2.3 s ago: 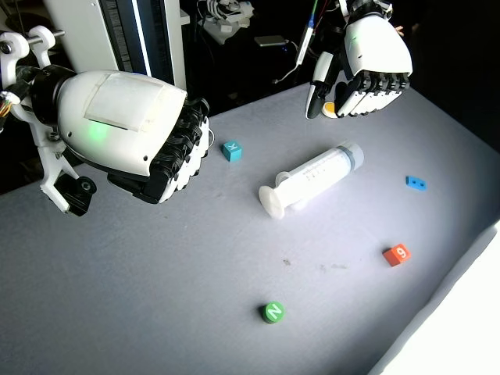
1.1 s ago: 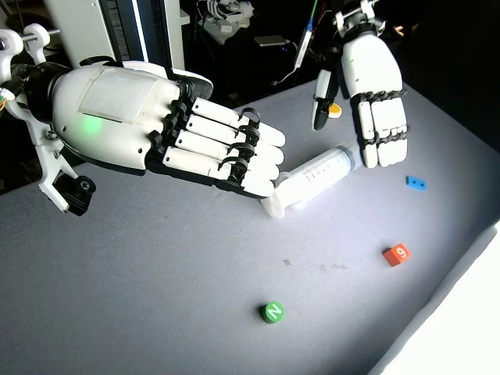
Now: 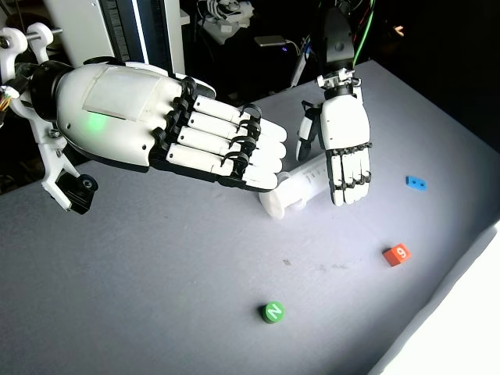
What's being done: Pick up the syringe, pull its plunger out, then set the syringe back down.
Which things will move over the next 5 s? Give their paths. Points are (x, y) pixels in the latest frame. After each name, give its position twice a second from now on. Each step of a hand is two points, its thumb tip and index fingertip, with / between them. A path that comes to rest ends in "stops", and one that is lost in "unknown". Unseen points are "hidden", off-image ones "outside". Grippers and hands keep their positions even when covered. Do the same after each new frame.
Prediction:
large translucent plastic syringe: (312, 179) (308, 177) (305, 174) (307, 170) (312, 164) (319, 154) (328, 146) (333, 144) stops
left robot hand: (215, 99)/(285, 136) (215, 99)/(285, 135) (216, 99)/(284, 133) (216, 97)/(285, 130) (217, 92)/(286, 124) (234, 83)/(307, 106) (261, 90)/(329, 100) (280, 113)/(341, 122) (294, 138)/(353, 152) (305, 158)/(362, 175) (306, 159)/(350, 173)
right robot hand: (300, 159)/(338, 205) (295, 161)/(329, 202) (290, 163)/(319, 199) (288, 161)/(316, 193) (290, 157)/(319, 186) (300, 147)/(325, 178) (307, 137)/(334, 172) (308, 133)/(338, 170) stops

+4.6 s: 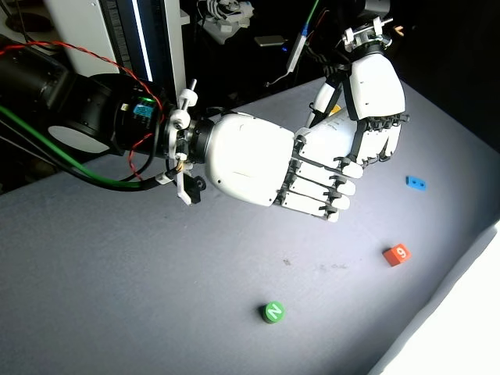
large translucent plastic syringe: (334, 141) (335, 141) (335, 141) (333, 141) (326, 143) (317, 146) (307, 151) (302, 154) (302, 155) (304, 158) (306, 163)
left robot hand: (306, 158)/(361, 173) (306, 159)/(347, 173) (305, 157)/(327, 172) (302, 156)/(319, 172) (288, 160)/(306, 175) (268, 166)/(287, 184) (244, 175)/(264, 197) (231, 180)/(252, 205) (231, 181)/(251, 206) (233, 182)/(271, 218) (235, 181)/(302, 235)

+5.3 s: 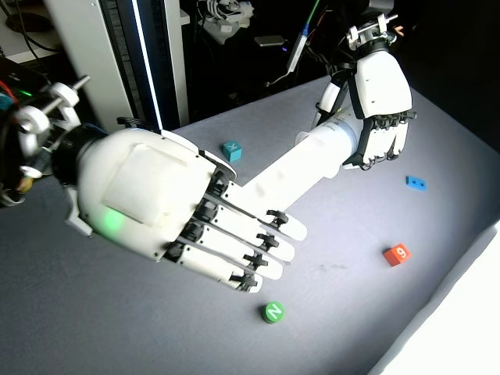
large translucent plastic syringe: (305, 163) (298, 170) (296, 175) (295, 178) (296, 179) (298, 181) (302, 185) stops
left robot hand: (235, 177)/(305, 234) (220, 169)/(296, 220) (219, 167)/(295, 211) (219, 168)/(295, 210) (220, 167)/(296, 210) (221, 166)/(296, 207) (221, 166)/(295, 206) (221, 165)/(295, 206) (222, 158)/(282, 200) (227, 144)/(240, 186) (226, 156)/(211, 172)
right robot hand: (313, 130)/(344, 166) (308, 139)/(333, 173) (299, 152)/(325, 181) (295, 158)/(322, 183) (296, 158)/(327, 187) (298, 160)/(335, 194) (298, 162)/(339, 197) (297, 158)/(342, 196) (293, 128)/(344, 168) (287, 93)/(327, 109) (327, 99)/(334, 90)

